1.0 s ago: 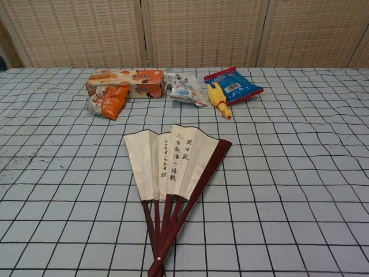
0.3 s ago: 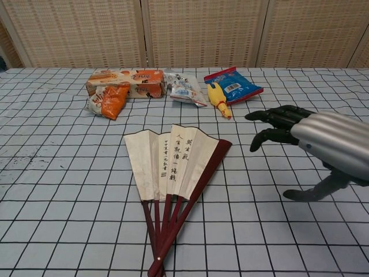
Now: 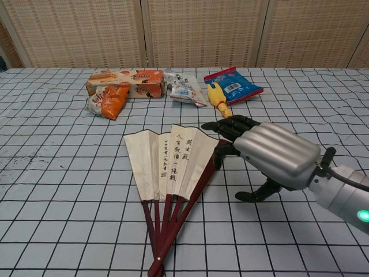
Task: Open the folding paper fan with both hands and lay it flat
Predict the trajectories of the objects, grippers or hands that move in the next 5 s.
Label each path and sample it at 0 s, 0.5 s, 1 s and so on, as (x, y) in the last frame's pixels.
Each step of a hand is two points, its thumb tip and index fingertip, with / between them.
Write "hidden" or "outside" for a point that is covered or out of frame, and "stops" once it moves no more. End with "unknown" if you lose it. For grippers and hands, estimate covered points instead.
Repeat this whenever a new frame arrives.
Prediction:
folding paper fan with dark red ribs: (172, 182) (168, 184) (158, 179) (120, 145) (74, 107) (61, 98) (62, 88) (87, 88) (116, 117) (156, 162) (193, 186)
left hand: outside outside outside outside outside (73, 133)/(51, 115) (59, 122)/(38, 109) (38, 119)/(32, 109) (29, 139)/(28, 128) (17, 157)/(23, 125) (9, 161)/(25, 117)
right hand: (237, 196)/(217, 168) (198, 195)/(186, 179) (179, 184)/(174, 171) (152, 133)/(150, 120) (119, 85)/(123, 74) (102, 78)/(106, 66) (104, 64)/(109, 52) (160, 68)/(164, 54) (213, 105)/(217, 94) (258, 169)/(255, 157) (322, 209)/(283, 174)

